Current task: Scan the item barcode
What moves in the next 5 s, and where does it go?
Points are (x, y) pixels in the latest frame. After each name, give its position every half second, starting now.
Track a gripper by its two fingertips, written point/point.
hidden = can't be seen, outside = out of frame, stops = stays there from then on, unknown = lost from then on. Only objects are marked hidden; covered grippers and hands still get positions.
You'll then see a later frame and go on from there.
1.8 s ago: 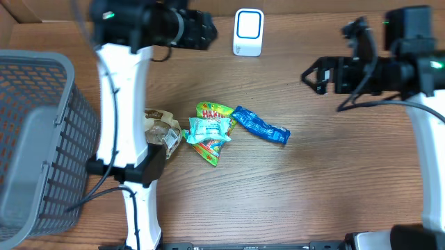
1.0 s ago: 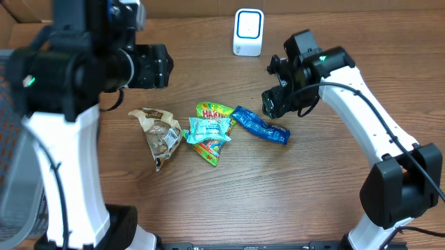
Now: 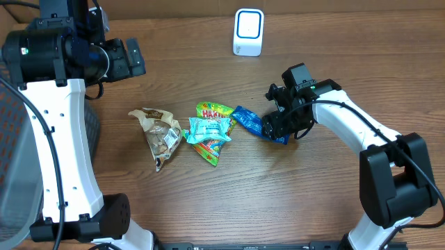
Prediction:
blue snack packet: (261, 126) (260, 127) (263, 126) (269, 122) (277, 117) (284, 113) (284, 113) (284, 113) (290, 114) (296, 115) (303, 115)
robot's right gripper: (263, 134)/(283, 127) (262, 133)/(281, 127) (267, 139)/(279, 136) (272, 134)/(277, 134) (287, 128)/(287, 128) (284, 109)/(302, 114) (284, 89)/(303, 93) (283, 97)/(297, 102) (291, 102)/(291, 102) (321, 101)/(321, 101) (304, 92)/(326, 108)

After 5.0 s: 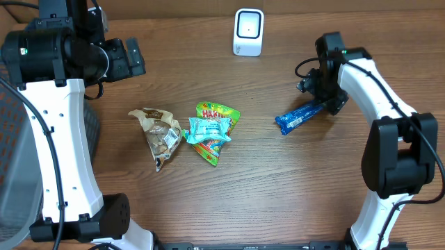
blue snack packet: (303, 115) (302, 116) (301, 117) (302, 109) (305, 99) (305, 99) (305, 99) (295, 102) (285, 105) stops
robot's right gripper: (304, 92)/(326, 108) (299, 105)/(322, 105) (283, 133)/(304, 132) (264, 116)/(284, 113) (268, 85)/(296, 84) (307, 91)/(330, 87) (302, 102)/(316, 99) (294, 106)/(298, 107) (282, 108)/(293, 109) (280, 109)/(285, 109) (283, 113)/(284, 114)

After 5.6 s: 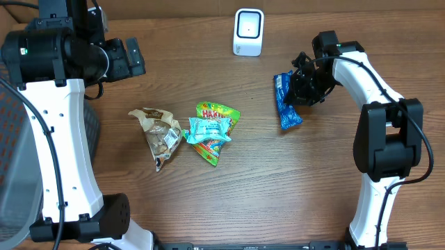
blue snack packet: (286, 100) hidden hidden (264, 9) (265, 9) (268, 11) (271, 12) (272, 14) (266, 18) hidden (257, 40)
robot's right gripper: (285, 102)/(285, 102) (284, 72)/(284, 72) (275, 7)/(275, 7) (269, 3)/(269, 3) (268, 3)/(268, 3) (268, 17)/(268, 17) (277, 13)/(277, 12) (280, 15)/(280, 15) (271, 19)/(271, 19) (253, 38)/(254, 38) (249, 46)/(249, 46)

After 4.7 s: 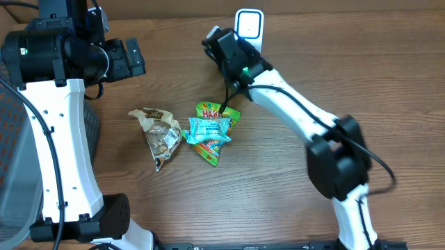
blue snack packet: hidden (278, 50) (363, 93) (368, 107) (380, 109) (387, 110) stops
light teal packet: (208, 130) (208, 130) (208, 130) (208, 130) (208, 130) (208, 130) (208, 130) (208, 130) (209, 132) (213, 135) (215, 138)
green Haribo candy bag: (212, 132) (212, 132) (212, 132) (212, 132) (212, 132) (212, 132) (212, 132) (212, 132) (215, 133) (219, 135) (220, 136)
robot's right gripper: (237, 53)/(237, 53) (307, 48)/(307, 48) (364, 104)/(364, 104) (375, 107)/(375, 107) (368, 88)/(400, 99) (275, 74)/(300, 79) (219, 106)/(242, 108) (204, 128)/(228, 131) (214, 132)/(221, 133) (216, 132)/(225, 133) (219, 138)/(231, 139)

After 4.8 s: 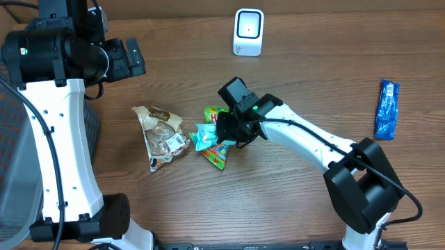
light teal packet: (214, 137) (217, 139) (247, 120) (296, 86) (314, 82) (312, 97) (311, 112) (310, 115) (310, 117) (309, 119) (308, 124)
robot's right gripper: (218, 134)/(227, 136) (223, 140)/(228, 140) (230, 131)/(233, 131) (302, 89)/(303, 89) (320, 91)/(320, 91) (318, 108)/(318, 108) (282, 131)/(297, 127) (261, 120)/(268, 119) (302, 100)/(302, 100) (308, 115)/(308, 115) (306, 121)/(307, 121)

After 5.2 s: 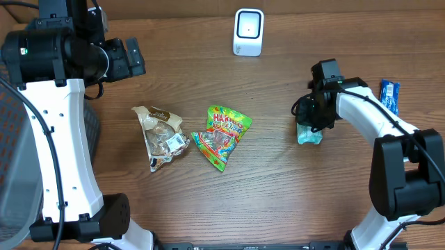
light teal packet: (308, 126) (305, 128) (305, 128) (309, 127) (313, 123) (310, 122) (305, 125) (299, 125) (301, 119) stops
robot's right gripper: (296, 123)/(302, 124) (309, 106)/(323, 114) (313, 126)/(327, 140) (317, 128)/(331, 140) (317, 112)/(336, 120) (316, 115)/(333, 126) (311, 116)/(319, 123) (305, 120)/(305, 121) (306, 110)/(319, 116) (307, 120)/(322, 127) (308, 118)/(321, 125)

